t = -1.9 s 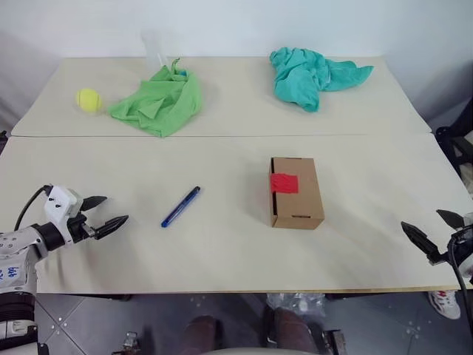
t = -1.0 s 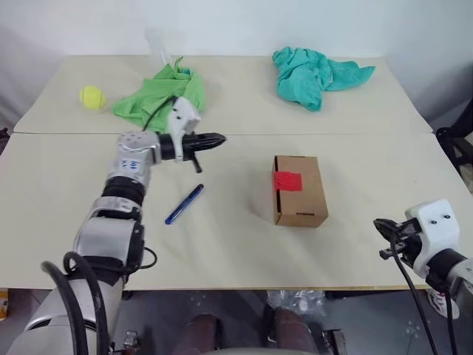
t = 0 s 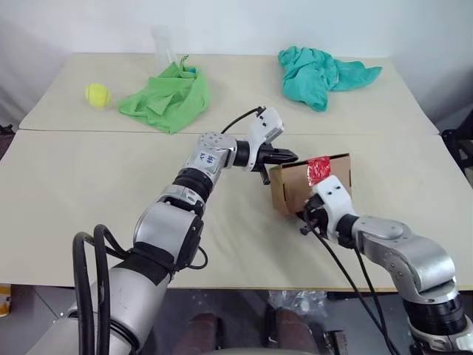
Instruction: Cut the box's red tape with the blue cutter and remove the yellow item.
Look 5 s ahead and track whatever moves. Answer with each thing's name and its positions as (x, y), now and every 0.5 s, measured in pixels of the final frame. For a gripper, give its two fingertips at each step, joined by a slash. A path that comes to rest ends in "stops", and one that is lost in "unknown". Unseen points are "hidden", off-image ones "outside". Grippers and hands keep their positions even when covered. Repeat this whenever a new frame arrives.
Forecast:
cardboard box with red tape: (310, 185) (296, 182) (293, 182) (282, 180) (284, 182) (290, 191) (300, 201) (309, 212) stops
blue cutter: hidden (190, 201) (190, 201) (181, 206) (182, 205) (188, 201) (191, 200) hidden hidden (188, 200) (190, 200)
left gripper: (298, 158)/(296, 156) (265, 149)/(263, 147) (246, 149)/(245, 146) (242, 192)/(241, 190) (253, 210)/(252, 208) (252, 197)/(251, 194) (258, 195)/(257, 192) (266, 198)/(265, 195) (271, 197)/(270, 194) (252, 164)/(242, 149) (215, 182)/(202, 162)
right gripper: (297, 214)/(299, 212) (317, 204)/(320, 202) (358, 173)/(361, 171) (321, 158)/(323, 155) (317, 172)/(319, 169) (319, 210)/(320, 207) (326, 232)/(327, 229) (332, 247)/(333, 244) (351, 250)/(353, 248) (398, 224)/(421, 214) (349, 205)/(373, 182)

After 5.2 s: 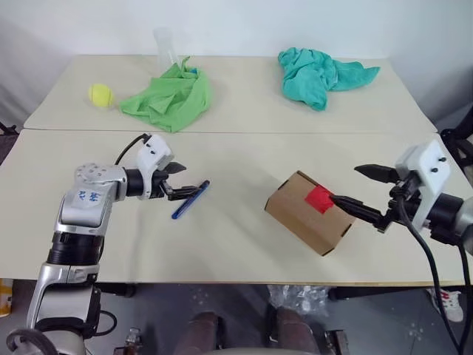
blue cutter: (191, 200) (191, 200) (188, 200) (188, 202) (191, 204) (198, 234) (202, 249) stops
left gripper: (200, 189)/(186, 168) (193, 197)/(182, 183) (189, 208)/(180, 196) (186, 209)/(180, 199) (187, 211)/(184, 205) (189, 239)/(188, 232) (191, 254)/(191, 247) stops
right gripper: (330, 197)/(354, 169) (312, 200)/(334, 170) (306, 200)/(327, 170) (299, 197)/(320, 166) (283, 191)/(301, 157) (231, 206)/(234, 196) (224, 247)/(224, 231) (224, 249)/(224, 234) (223, 249)/(223, 236) (222, 249)/(222, 239) (219, 249)/(220, 239)

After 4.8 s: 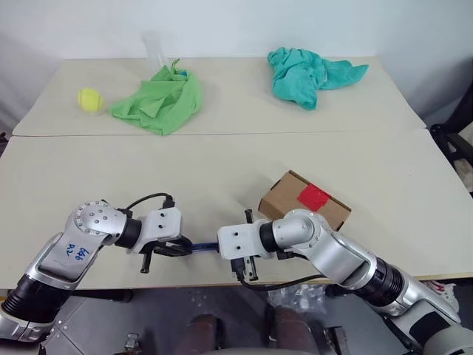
blue cutter: (204, 247) (205, 246) (205, 246) (205, 246) (207, 235) (214, 180) (235, 160) (241, 156) (249, 153) (294, 135) (353, 155)
left gripper: (192, 251)/(193, 245) (193, 251)/(194, 244) (194, 251)/(194, 244) (194, 250)/(194, 243) (196, 239)/(196, 232) (209, 185)/(208, 178) (233, 166)/(230, 158) (238, 163)/(236, 154) (233, 164)/(226, 145) (224, 155)/(211, 126) (300, 175)/(299, 171)
right gripper: (218, 251)/(219, 240) (221, 246)/(222, 238) (221, 247)/(222, 239) (207, 247)/(208, 241) (211, 232)/(214, 224) (251, 159)/(262, 143) (251, 157)/(257, 148) (252, 154)/(255, 149) (259, 152)/(260, 147) (304, 136)/(305, 131) (364, 156)/(365, 152)

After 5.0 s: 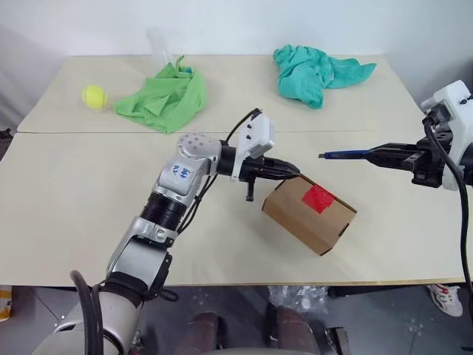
cardboard box with red tape: (309, 213) (313, 214) (313, 214) (313, 214) (313, 214) (313, 214) (313, 215) (314, 215) (314, 215) (315, 216) (317, 218)
blue cutter: (353, 155) (349, 163) (340, 174) (339, 176) (337, 177) (337, 176) (344, 185) (349, 188) (351, 190) (357, 198) (369, 208)
left gripper: (300, 175)/(299, 171) (301, 201)/(299, 198) (304, 202)/(302, 199) (304, 202)/(302, 199) (304, 202)/(302, 199) (304, 202)/(302, 199) (304, 202)/(302, 199) (304, 200)/(303, 197) (304, 200)/(303, 197) (305, 202)/(304, 199) (307, 203)/(306, 200)
right gripper: (364, 156)/(365, 152) (358, 166)/(361, 160) (348, 176)/(350, 172) (346, 178)/(349, 173) (345, 181)/(347, 176) (346, 179)/(348, 174) (352, 188)/(354, 184) (357, 191)/(359, 186) (358, 193)/(361, 189) (366, 203)/(369, 198) (382, 217)/(385, 211)

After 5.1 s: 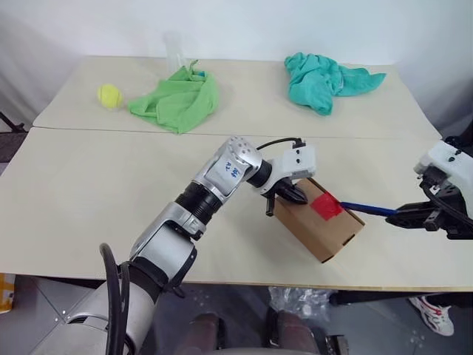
blue cutter: (372, 210) (380, 217) (388, 217) (393, 214) (405, 212) hidden hidden (419, 215) stops
left gripper: (307, 203)/(307, 200) (308, 203)/(307, 200) (309, 203)/(308, 200) (309, 202)/(309, 199) (306, 201)/(305, 198) (285, 202)/(286, 200) (276, 215)/(279, 212) (285, 206)/(287, 203) (294, 198)/(295, 195) (303, 190)/(304, 187) (307, 192)/(308, 189)
right gripper: (386, 220)/(389, 214) (393, 226)/(396, 220) (393, 228)/(401, 223) (389, 228)/(404, 225) (380, 227)/(403, 223) (368, 218)/(379, 215) (353, 209)/(355, 207) (355, 217)/(357, 214) (349, 211)/(361, 204) (343, 205)/(364, 194) (338, 205)/(367, 191)

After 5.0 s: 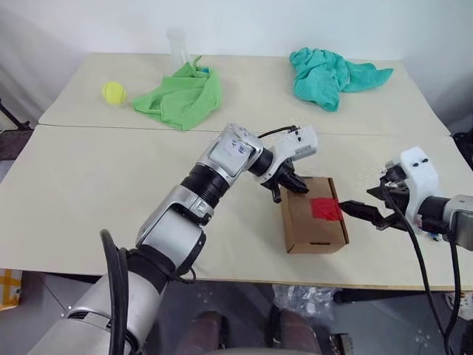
cardboard box with red tape: (313, 215) (316, 217) (319, 218) (320, 220) (320, 222) (314, 220) (302, 224) (309, 226) (338, 210) (349, 205) (343, 198)
blue cutter: (419, 217) hidden hidden hidden (409, 213) (399, 209) (396, 207) (405, 212) (413, 218) (422, 225) (426, 226)
left gripper: (307, 192)/(308, 189) (308, 195)/(309, 192) (309, 197)/(310, 195) (308, 199)/(308, 196) (307, 200)/(307, 197) (296, 206)/(297, 203) (291, 212)/(292, 209) (299, 214)/(300, 211) (308, 210)/(309, 207) (316, 205)/(316, 202) (305, 203)/(305, 200)
right gripper: (338, 205)/(367, 191) (342, 222)/(370, 208) (345, 240)/(373, 226) (353, 248)/(379, 236) (356, 227)/(377, 221) (333, 233)/(336, 231) (317, 226)/(319, 224) (324, 236)/(325, 233) (351, 206)/(356, 203) (364, 203)/(369, 199) (359, 196)/(364, 191)

